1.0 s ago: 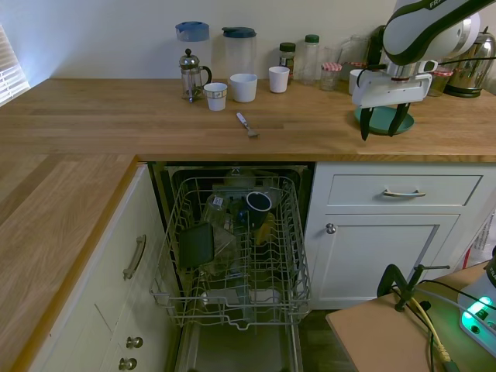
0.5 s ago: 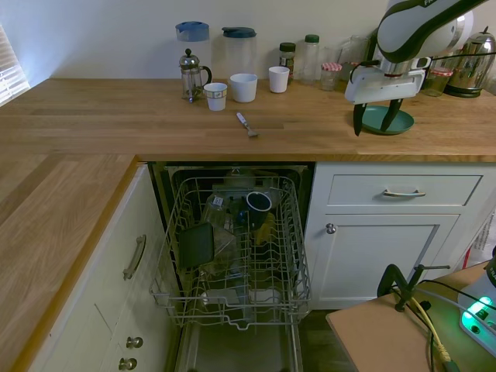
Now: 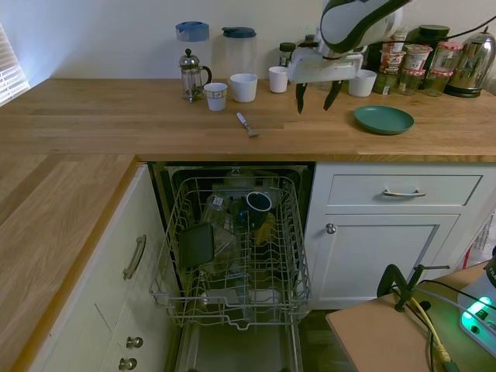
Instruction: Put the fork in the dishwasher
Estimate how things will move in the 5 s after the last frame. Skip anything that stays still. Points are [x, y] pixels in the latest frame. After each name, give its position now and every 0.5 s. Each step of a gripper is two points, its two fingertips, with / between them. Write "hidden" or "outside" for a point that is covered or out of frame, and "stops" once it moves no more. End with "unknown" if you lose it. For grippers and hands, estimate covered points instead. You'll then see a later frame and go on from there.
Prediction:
fork with white handle: [246, 125] [246, 125] [246, 125] [246, 125] [246, 125] [246, 125] [250, 119] [257, 104] [267, 101] [272, 130] [275, 152]
robot gripper: [300, 114]/[325, 110] [256, 112]/[280, 110] [240, 121]/[264, 119] [234, 128]/[259, 126] [236, 130]/[258, 128] [242, 130]/[254, 129] [248, 124]/[253, 123] [255, 109]/[259, 109] [265, 107]/[269, 107] [269, 135]/[274, 135] [272, 158]/[278, 158]

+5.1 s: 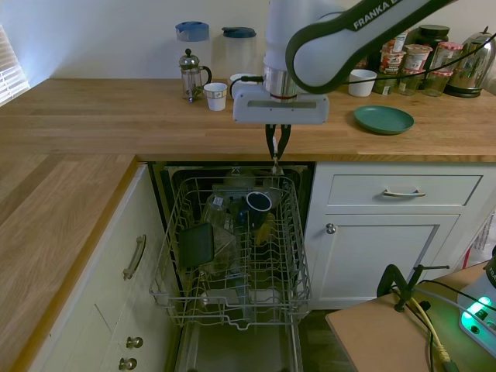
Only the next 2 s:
fork with white handle: [276, 155] [269, 217] [270, 250] [267, 258] [265, 260]
robot gripper: [273, 160]/[278, 160] [265, 221]/[271, 221] [267, 253]/[272, 253] [264, 261]/[270, 261] [263, 262]/[268, 262]

